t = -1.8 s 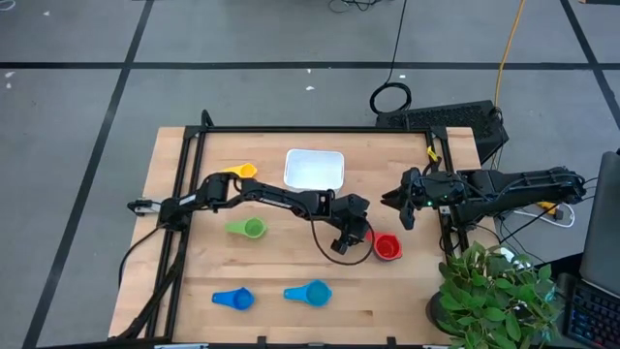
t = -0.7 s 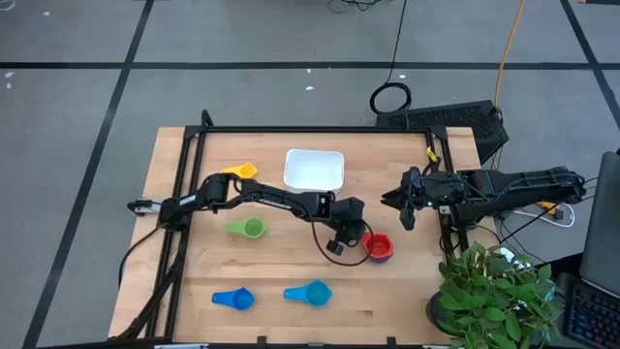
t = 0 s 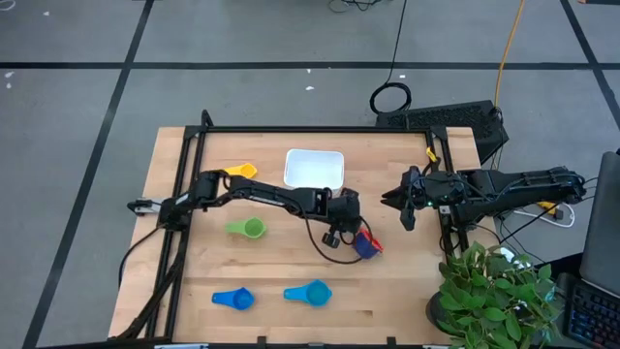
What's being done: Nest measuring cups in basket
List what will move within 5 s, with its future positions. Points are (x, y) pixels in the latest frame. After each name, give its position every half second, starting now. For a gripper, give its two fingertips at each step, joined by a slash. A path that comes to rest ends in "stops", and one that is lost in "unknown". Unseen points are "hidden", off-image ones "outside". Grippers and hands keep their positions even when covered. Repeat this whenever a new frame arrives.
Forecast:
red measuring cup: (366, 238) (348, 233) (329, 227) (319, 231) (315, 240) (311, 248) stops
purple measuring cup: (364, 245) (347, 239) (329, 233) (319, 236) (315, 244) (311, 251) stops
robot's left gripper: (354, 222)/(353, 223) (333, 208)/(332, 210) (304, 212)/(304, 213) (294, 220)/(294, 227) (289, 221)/(288, 234) (294, 259)/(293, 275) (298, 281)/(297, 297) (303, 285)/(302, 302) (299, 284)/(298, 300) (294, 283)/(292, 292) (288, 277)/(285, 286)

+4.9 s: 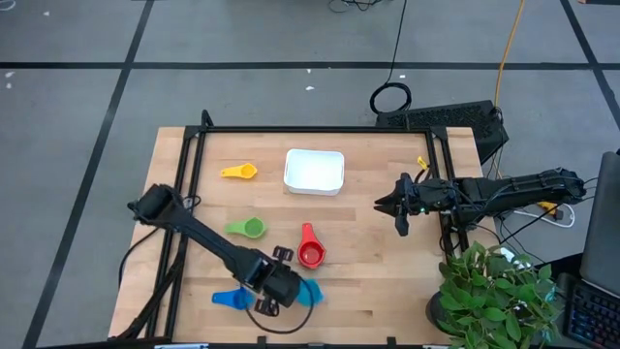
turquoise measuring cup: (302, 290) (305, 267) (308, 248) stops
robot's left gripper: (288, 280)/(285, 288) (295, 245)/(289, 252) (302, 230)/(295, 235) (304, 228)/(297, 232) (308, 228)/(299, 233) (303, 217)/(296, 224) (286, 225)/(284, 236) (279, 245)/(276, 254) (285, 257)/(285, 258) (278, 258)/(278, 259) (256, 250)/(256, 251)
robot's right gripper: (374, 206)/(375, 202) (373, 206)/(374, 202) (374, 206)/(374, 202) (374, 206)/(374, 202) (373, 205)/(374, 201) (373, 206)/(374, 202) (354, 221)/(354, 217) (344, 227)/(344, 227) (329, 233)/(329, 233) (321, 229)/(321, 229) (317, 221)/(317, 221)

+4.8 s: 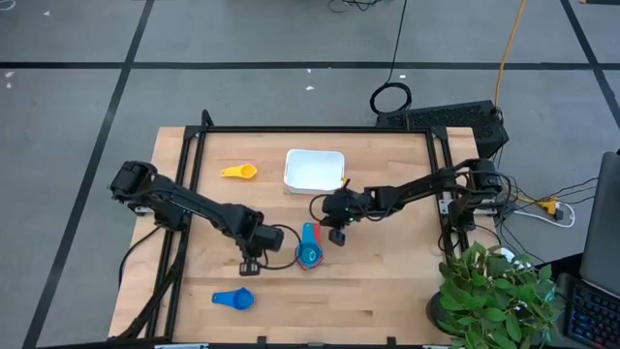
robot's left gripper: (258, 254)/(258, 254) (256, 243)/(256, 243) (258, 238)/(258, 239) (258, 238)/(258, 239) (260, 235)/(260, 237) (255, 234)/(255, 236) (246, 230)/(246, 231) (238, 217)/(238, 227) (239, 214)/(241, 233) (240, 217)/(239, 235) (242, 224)/(242, 234)
robot's right gripper: (319, 224)/(319, 224) (322, 211)/(322, 211) (332, 211)/(332, 211) (337, 232)/(337, 232) (320, 232)/(320, 232) (305, 229)/(305, 229) (307, 230)/(307, 230) (331, 213)/(331, 213) (356, 216)/(356, 216) stops

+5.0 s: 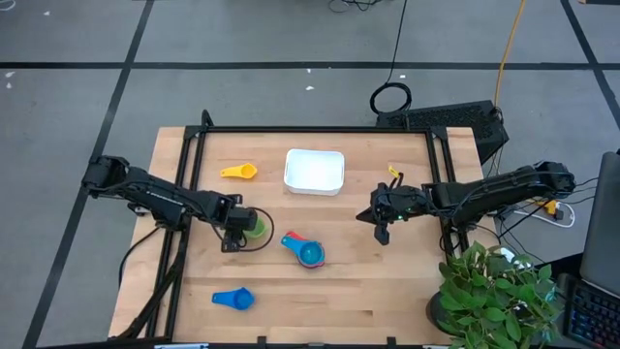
green measuring cup: (248, 226) (267, 233) (286, 239) (301, 246) stops
robot's left gripper: (242, 224)/(242, 234) (255, 219)/(254, 228) (292, 231)/(289, 242) (296, 239)/(292, 249) (300, 239)/(295, 249) (299, 238)/(295, 246) (300, 233)/(295, 244) (280, 224)/(274, 242) (234, 262)/(231, 281) (226, 284)/(227, 308) (230, 281)/(228, 304)
robot's right gripper: (356, 217)/(356, 217) (356, 217)/(356, 217) (354, 211)/(354, 211) (350, 205)/(350, 205) (350, 204)/(350, 204) (350, 204)/(350, 204) (350, 204)/(350, 204) (350, 204)/(350, 204) (350, 208)/(350, 208) (351, 223)/(351, 223) (352, 226)/(352, 226)

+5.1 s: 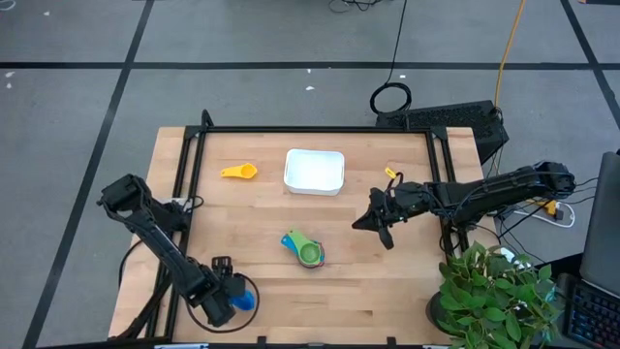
blue measuring cup: (235, 299) (245, 288) (246, 284) (267, 271) (293, 255) (307, 250) (313, 250) stops
robot's left gripper: (232, 282)/(231, 304) (234, 283)/(234, 305) (234, 283)/(235, 296) (240, 266)/(239, 276) (293, 238)/(288, 247) (302, 239)/(295, 247) (304, 236)/(298, 246) (307, 228)/(301, 237) (267, 175)/(265, 190) (239, 166)/(238, 180) (238, 153)/(239, 172)
robot's right gripper: (352, 226)/(352, 226) (352, 224)/(352, 224) (352, 224)/(352, 224) (352, 224)/(352, 224) (354, 215)/(354, 215) stops

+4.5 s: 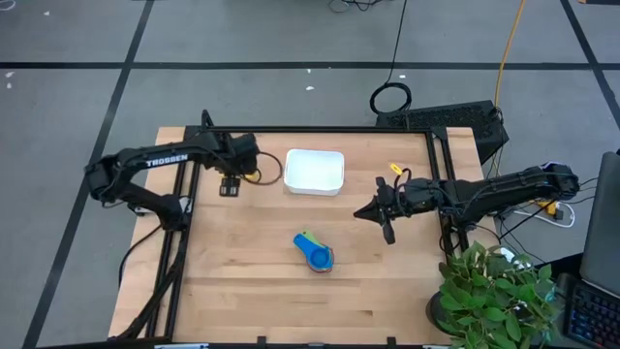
yellow measuring cup: (240, 171) (240, 171) (240, 171) (241, 172) (243, 171) (250, 165) (262, 172) (284, 199) (306, 226) (320, 246) (322, 254)
robot's left gripper: (239, 166)/(238, 180) (238, 153)/(239, 172) (240, 158)/(240, 176) (239, 164)/(238, 180) (237, 171)/(237, 179) (241, 158)/(241, 167) (264, 166)/(263, 177) (297, 203)/(293, 215) (310, 229)/(303, 239) (323, 242)/(315, 251) (322, 248)/(314, 256)

